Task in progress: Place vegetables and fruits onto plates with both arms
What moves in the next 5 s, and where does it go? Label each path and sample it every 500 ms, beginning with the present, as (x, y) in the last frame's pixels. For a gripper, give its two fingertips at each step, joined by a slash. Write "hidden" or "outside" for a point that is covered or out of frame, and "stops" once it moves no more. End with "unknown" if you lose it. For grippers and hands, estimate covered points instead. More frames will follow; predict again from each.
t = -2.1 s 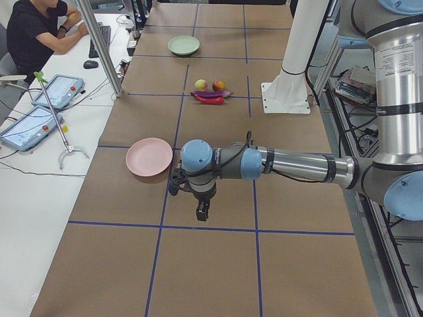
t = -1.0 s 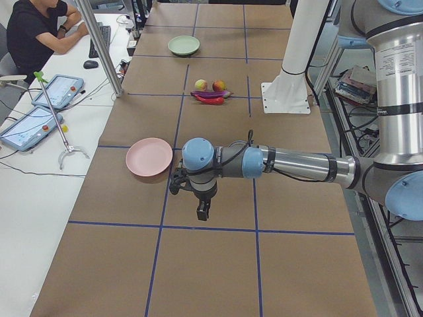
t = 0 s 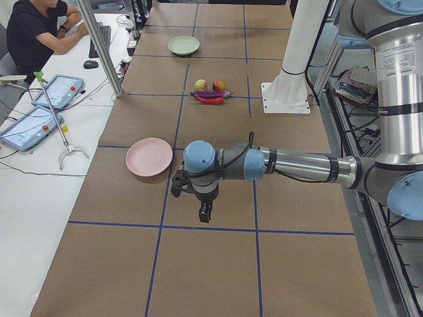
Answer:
red-yellow pomegranate: (219, 86) (219, 86) (219, 86) (219, 86) (219, 86) (219, 86) (220, 81) (218, 67) (201, 47) (186, 36) (178, 35)
robot's left gripper: (208, 219)/(213, 196) (212, 220)/(216, 197) (214, 222)/(218, 199) (215, 223)/(219, 200) (215, 224)/(219, 201) (215, 223)/(219, 200) (215, 223)/(219, 200) (210, 218)/(215, 195) (201, 203)/(208, 181) (197, 151)/(203, 134) (203, 117)/(207, 103)
robot's right gripper: (219, 4)/outside (217, 8)/(215, 2) (211, 27)/(212, 22) (213, 63)/(218, 58) (210, 84)/(217, 78) (214, 88)/(221, 81) (215, 89)/(221, 83) (220, 70)/(225, 63) (201, 50)/(205, 42) (181, 40)/(185, 32) (176, 39)/(180, 30)

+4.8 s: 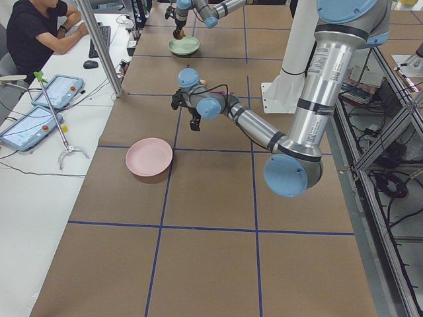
purple eggplant: (211, 94) (211, 94) (211, 94) (211, 94) (211, 94) (211, 94) (211, 94) (209, 95) (200, 97) (191, 99) (180, 105)
robot's left gripper: (199, 130)/(204, 115) (213, 104)/(215, 92) (216, 102)/(218, 90) (214, 103)/(215, 92) (214, 102)/(215, 91) (213, 101)/(213, 90) (215, 99)/(215, 88) (216, 98)/(216, 90) (216, 98)/(216, 94) (209, 96)/(208, 92) (185, 110)/(184, 106)
robot's right gripper: (177, 38)/(180, 30) (176, 39)/(180, 30) (178, 40)/(182, 31) (180, 40)/(184, 31) (181, 41)/(185, 32) (182, 42)/(185, 33) (182, 43)/(186, 34) (182, 43)/(186, 35) (182, 44)/(186, 35) (186, 50)/(190, 42) (194, 65)/(200, 60)

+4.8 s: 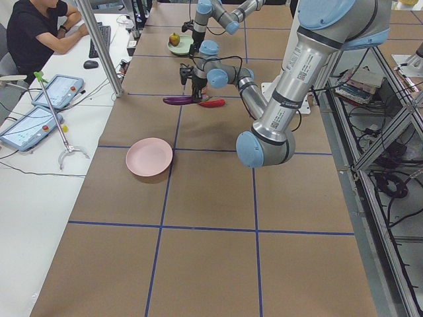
yellow peach: hidden hidden hidden (202, 85) (195, 72) (188, 57) (181, 43) stops
purple eggplant: (185, 100) (172, 113) (158, 127) (145, 141) (143, 146) (142, 151) (141, 156) stops
red chili pepper: (211, 104) (211, 104) (211, 104) (211, 104) (211, 104) (211, 104) (211, 104) (211, 103) (210, 103) (209, 102) (187, 119)
robot's left gripper: (194, 103)/(194, 99) (178, 117)/(178, 113) (169, 126)/(169, 123) (154, 145)/(154, 141) (147, 156)/(147, 150) (155, 145)/(155, 132) (181, 118)/(180, 105) (200, 105)/(197, 93) (211, 106)/(210, 97) (211, 106)/(210, 104) (184, 113)/(183, 111)
robot's right gripper: (191, 59)/(196, 53) (192, 73)/(201, 69) (192, 83)/(203, 78) (196, 88)/(206, 83) (196, 87)/(204, 84) (185, 62)/(192, 60) (178, 44)/(184, 39) (179, 40)/(184, 35) (179, 39)/(185, 33) (179, 38)/(186, 31) (186, 34)/(192, 28)

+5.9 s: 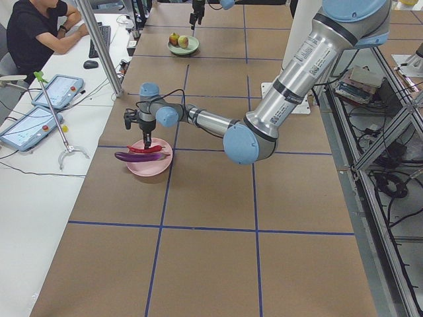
robot's left gripper: (147, 148)/(147, 144) (161, 147)/(159, 132) (178, 163)/(181, 146) (180, 192)/(188, 173) (188, 199)/(197, 179) (199, 202)/(206, 181) (206, 211)/(211, 189) (205, 211)/(210, 188) (205, 213)/(210, 190) (209, 220)/(213, 197) (208, 220)/(212, 196)
robot's right gripper: (193, 30)/(199, 26) (196, 27)/(203, 22) (201, 17)/(205, 10) (207, 3)/outside (217, 1)/outside (223, 3)/outside stops

